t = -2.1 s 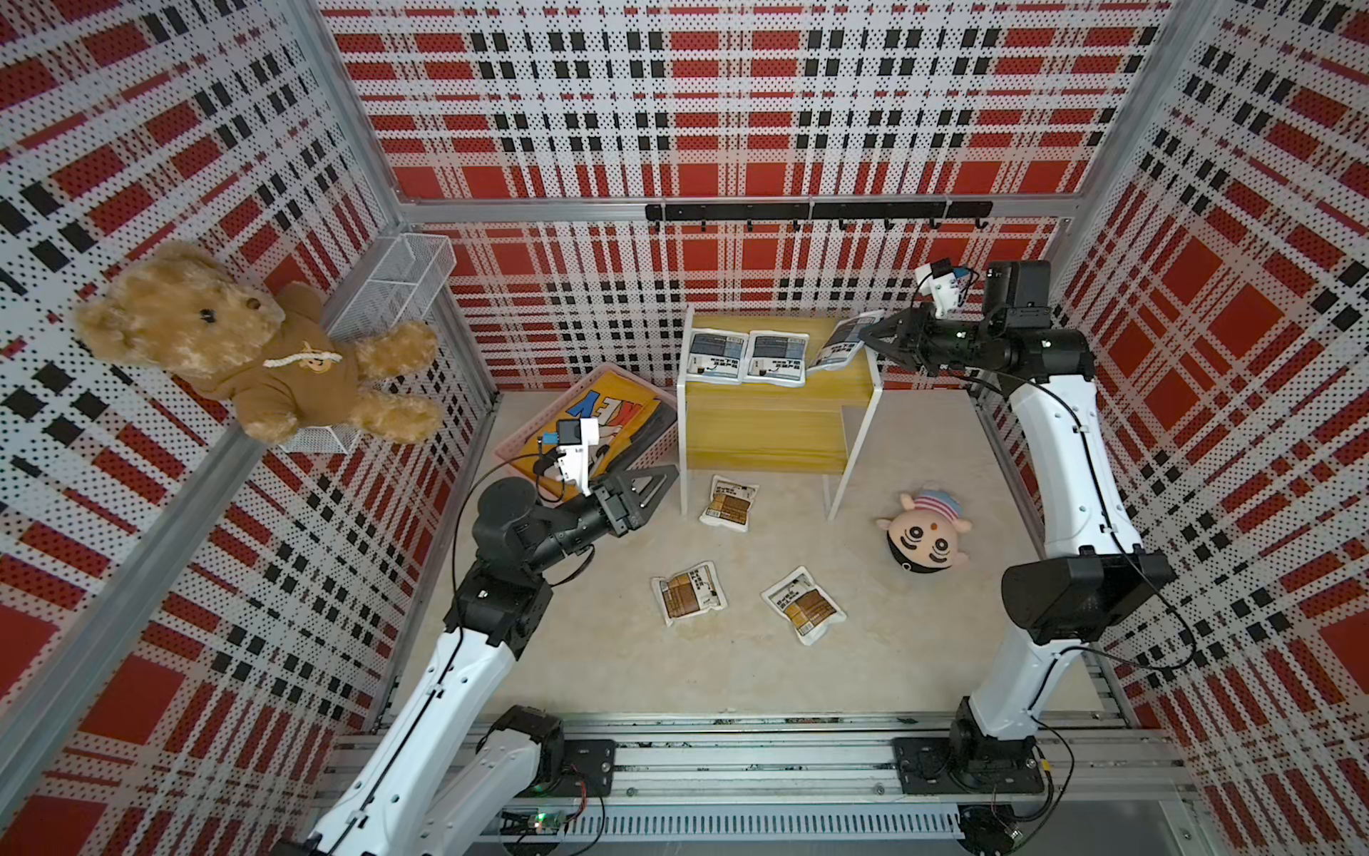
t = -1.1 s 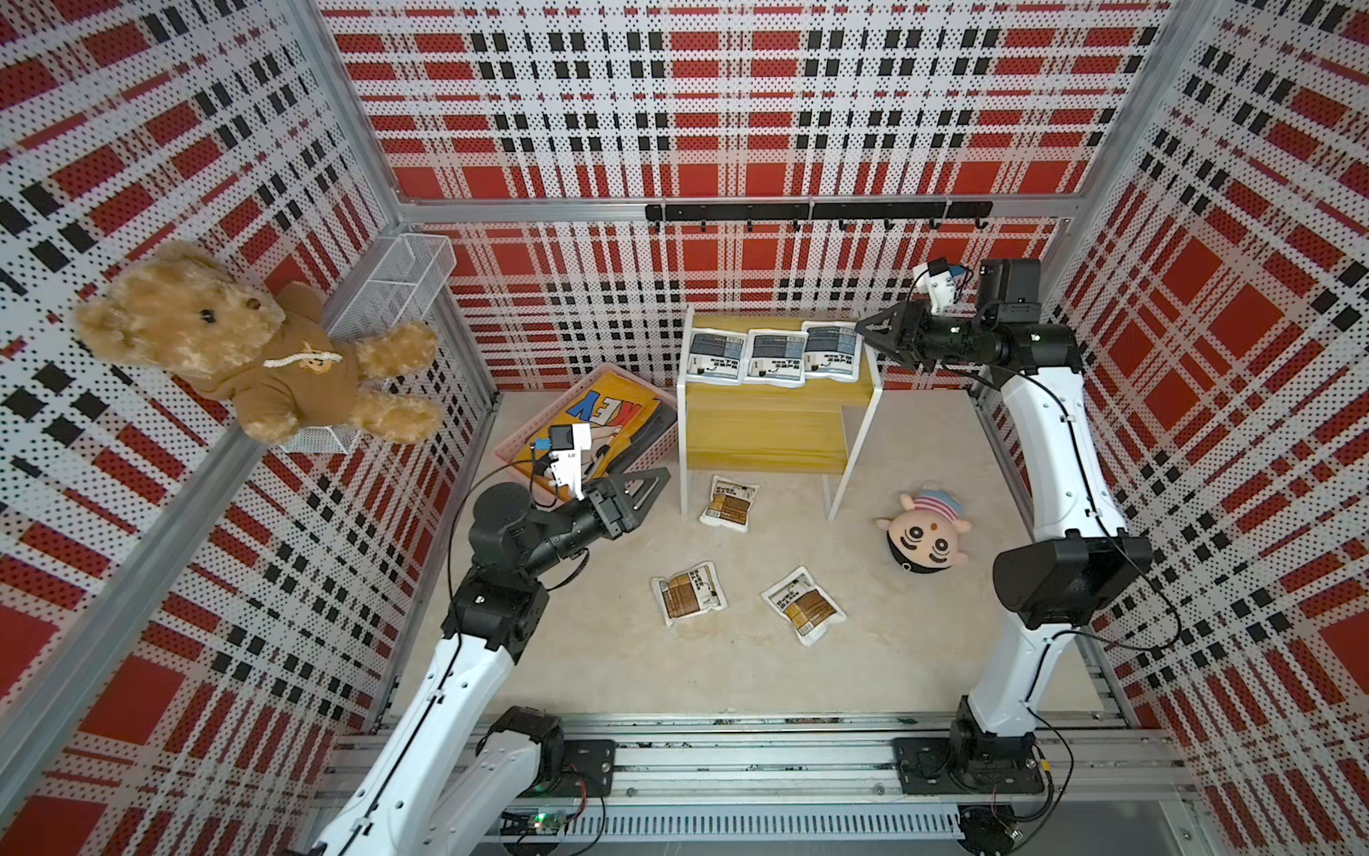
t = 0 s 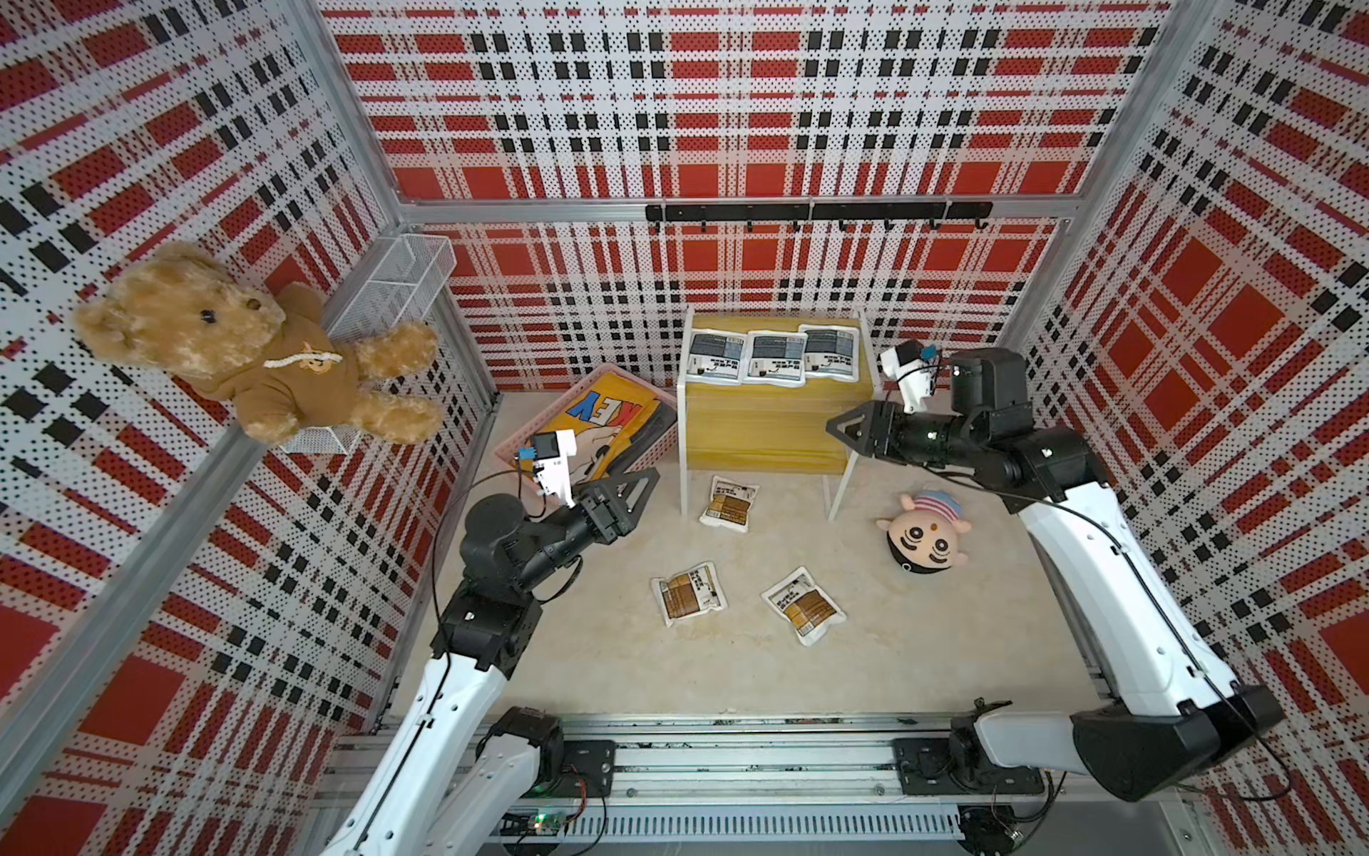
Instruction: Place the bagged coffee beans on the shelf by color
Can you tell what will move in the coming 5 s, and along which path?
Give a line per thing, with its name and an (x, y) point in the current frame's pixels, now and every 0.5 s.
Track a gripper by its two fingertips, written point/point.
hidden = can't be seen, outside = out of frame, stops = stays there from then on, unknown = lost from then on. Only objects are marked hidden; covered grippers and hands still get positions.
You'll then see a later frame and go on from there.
robot's left gripper: (636, 475)/(657, 472) (661, 547)/(698, 537) (717, 624)/(752, 610) (774, 633)/(798, 622) (782, 641)/(802, 631) (784, 640)/(799, 631) (786, 628)/(796, 622) (796, 624)/(797, 623) (798, 618)/(801, 616) (794, 616)/(800, 607) (781, 626)/(788, 612)
robot's right gripper: (828, 425)/(847, 431) (832, 554)/(859, 561) (829, 606)/(860, 613) (824, 595)/(855, 601) (823, 586)/(852, 592) (825, 593)/(854, 602) (824, 611)/(849, 624) (824, 611)/(849, 624) (826, 605)/(850, 618) (827, 588)/(855, 601) (815, 573)/(844, 582)

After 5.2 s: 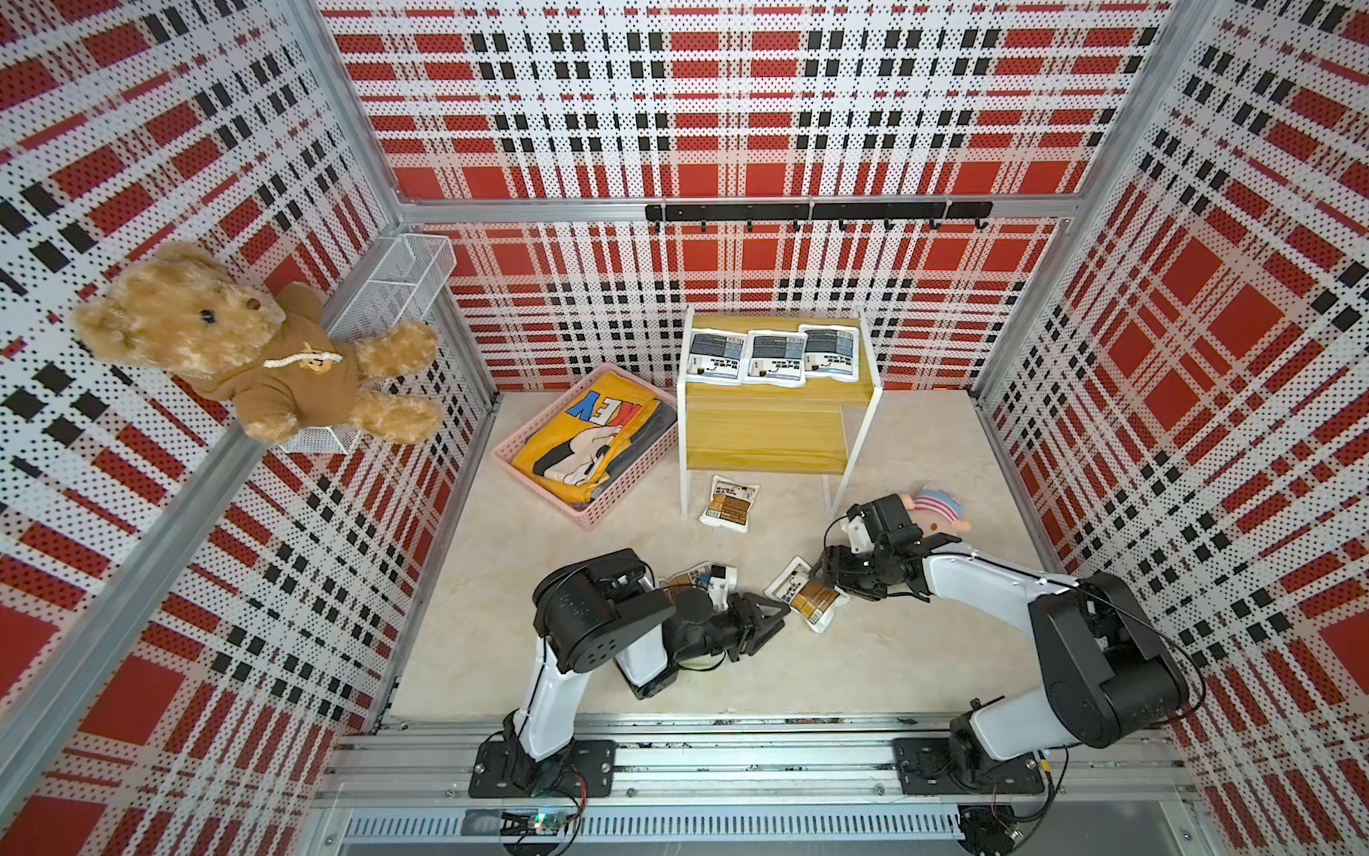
brown-label coffee bag: (809, 595) (805, 596) (801, 597) (795, 596) (794, 595) (798, 594) (795, 585) (785, 559) (775, 523) (770, 514) (767, 514)
robot's left gripper: (782, 623)/(789, 608) (782, 615)/(786, 605) (785, 607)/(787, 601) (775, 618)/(779, 607) (766, 605)/(771, 598) (776, 595)/(777, 594) (769, 596)/(770, 594) (771, 562)/(771, 560) (747, 521)/(747, 520) stops
robot's right gripper: (811, 575)/(839, 584) (803, 579)/(828, 587) (801, 581)/(826, 589) (797, 584)/(822, 591) (790, 588)/(815, 594) (790, 588)/(816, 594) (794, 579)/(823, 585) (817, 555)/(844, 563) (820, 564)/(829, 576) (798, 542)/(806, 551) (791, 542)/(801, 552)

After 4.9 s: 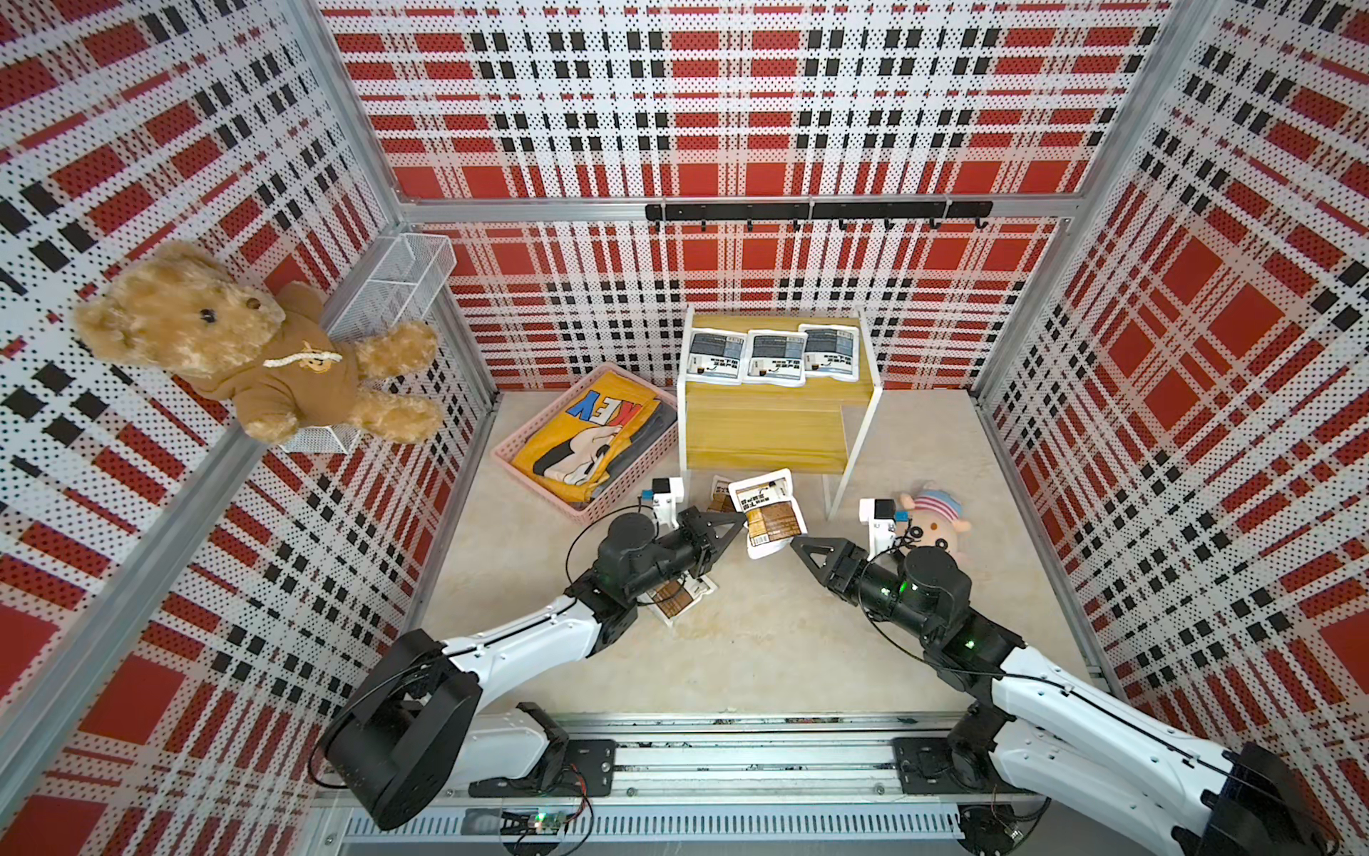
brown-label coffee bag: (768, 514) (766, 516) (768, 513) (768, 510) (770, 508) (775, 504) (794, 481) (800, 452) (796, 452) stops
robot's left gripper: (744, 520)/(744, 519) (743, 520)/(743, 518) (742, 518)/(742, 517) (742, 519)/(743, 517) (743, 518)/(744, 517) (741, 515)/(742, 512) (712, 511)/(717, 494) (690, 520)/(697, 501) (678, 531)/(684, 512) (674, 544)/(681, 523) (669, 555)/(676, 533)
robot's right gripper: (792, 543)/(801, 551) (789, 544)/(799, 554) (791, 545)/(801, 557) (787, 536)/(793, 542) (788, 539)/(790, 541) (793, 534)/(794, 535) (808, 509)/(809, 510) (810, 477)/(811, 479) (804, 475)/(805, 478) (801, 470)/(805, 477) (798, 461)/(803, 469)

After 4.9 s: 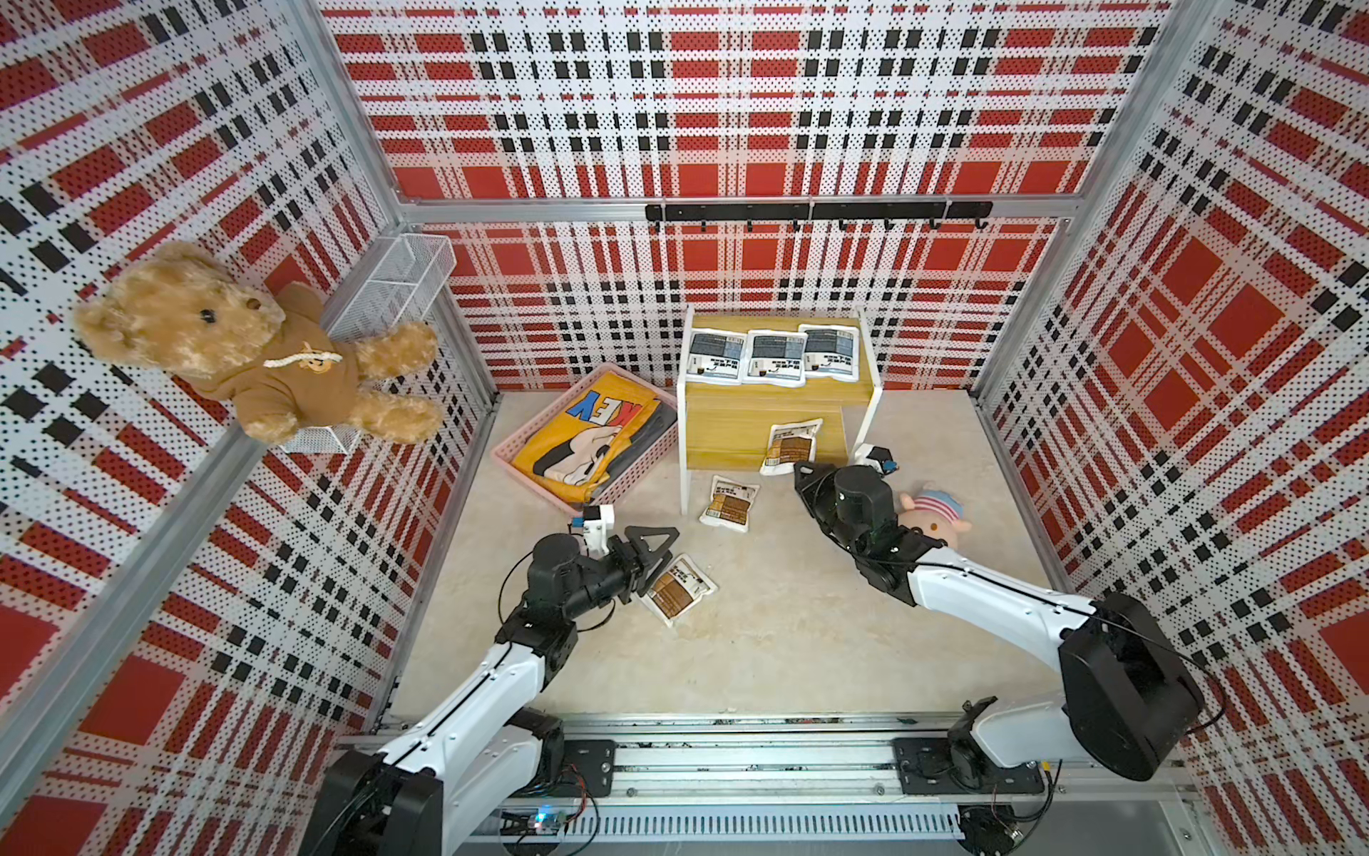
robot's left gripper: (669, 554)/(676, 532) (661, 558)/(668, 536) (660, 560)/(666, 537) (657, 566)/(668, 533) (724, 511)/(752, 503) (746, 488)/(756, 487) (752, 471)/(759, 471) (763, 460)/(771, 460) (782, 454)/(789, 454) (789, 460)/(797, 460) (755, 441)/(769, 439)
robot's right gripper: (799, 462)/(803, 471) (795, 455)/(800, 465) (794, 456)/(799, 465) (788, 450)/(802, 479) (861, 481)/(872, 492) (875, 506)/(881, 511) (870, 515)/(875, 519) (872, 516)/(878, 521) (878, 517)/(883, 522) (879, 521)/(885, 526) (875, 528)/(880, 533)

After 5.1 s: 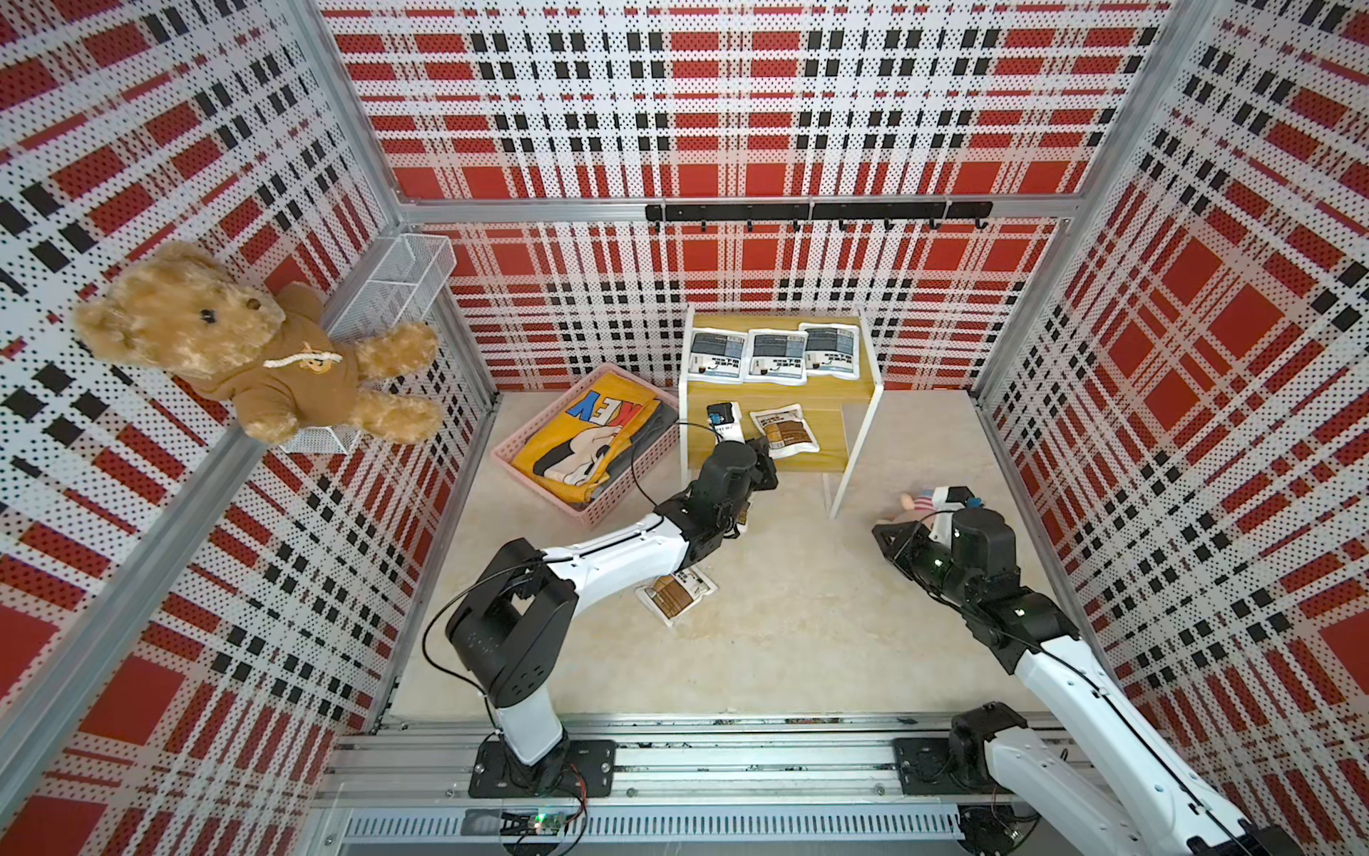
brown-label coffee bag: (785, 430) (785, 430) (790, 427) (795, 424) (791, 424) (789, 424) (791, 424) (796, 423) (808, 422) stops
robot's left gripper: (752, 441)/(766, 439) (750, 441)/(764, 439) (766, 429)/(786, 426) (768, 428)/(805, 423) (754, 439)/(792, 421) (768, 436)/(790, 424) (775, 436)/(786, 430) (779, 437)/(785, 434) (796, 437)/(803, 434) (790, 436)/(807, 431) (780, 437)/(806, 429)

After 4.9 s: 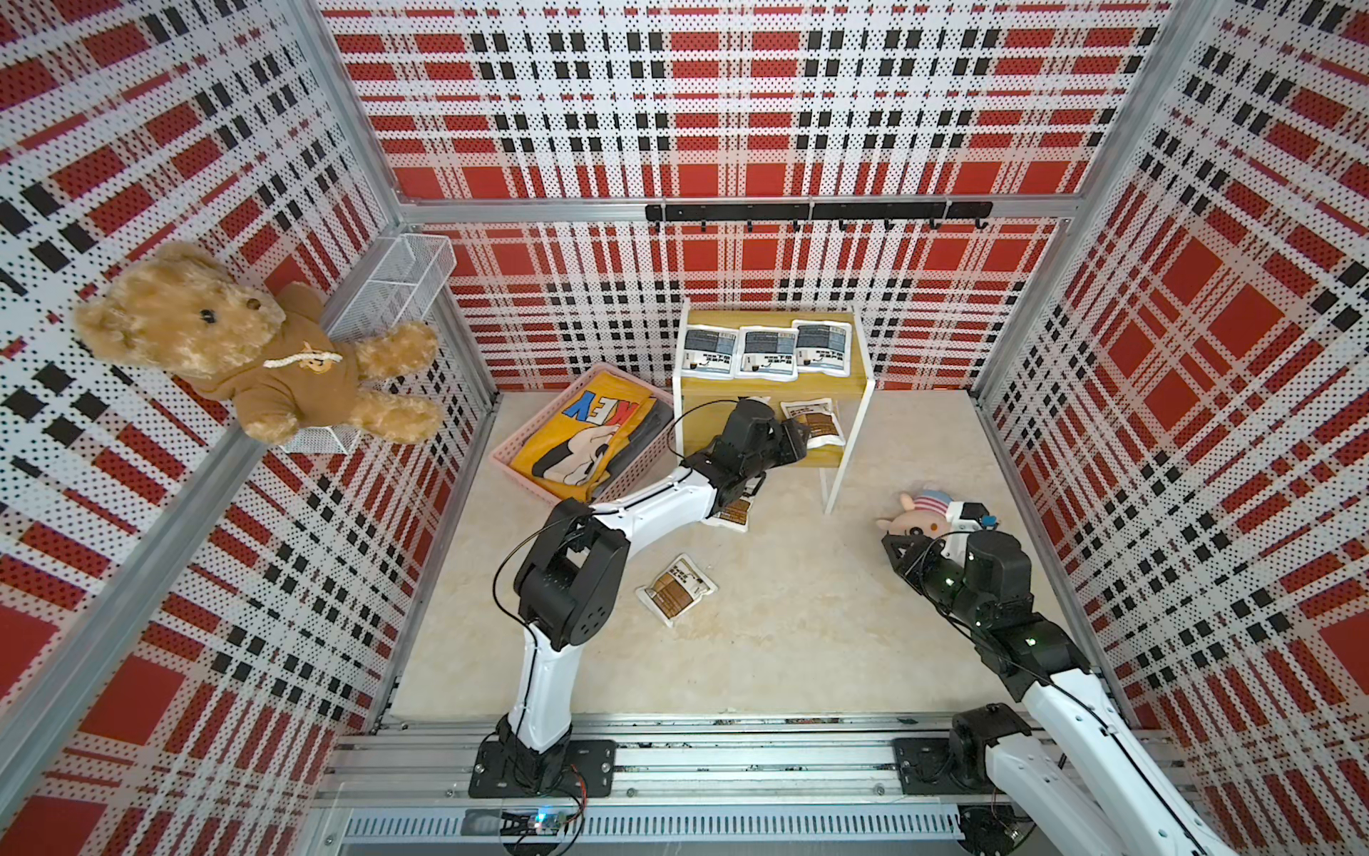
brown-label coffee bag: (729, 505) (729, 505) (729, 505) (729, 505) (729, 505) (729, 505) (729, 505) (729, 505) (731, 504) (743, 511) (774, 522)
robot's left gripper: (783, 436)/(808, 429) (768, 448)/(795, 439) (739, 534)/(785, 525) (646, 568)/(673, 543) (643, 575)/(665, 547) (635, 572)/(655, 544) (628, 572)/(649, 545) (625, 580)/(646, 552) (625, 581)/(646, 553) (627, 579)/(648, 552) (655, 586)/(680, 564)
robot's right gripper: (885, 538)/(891, 544) (885, 540)/(891, 546) (832, 564)/(840, 570) (778, 568)/(786, 575) (759, 552)/(766, 560) (744, 545)/(753, 555) (739, 537)/(747, 547) (735, 528)/(742, 538) (738, 529)/(740, 533) (753, 537)/(754, 538) (777, 531)/(778, 532)

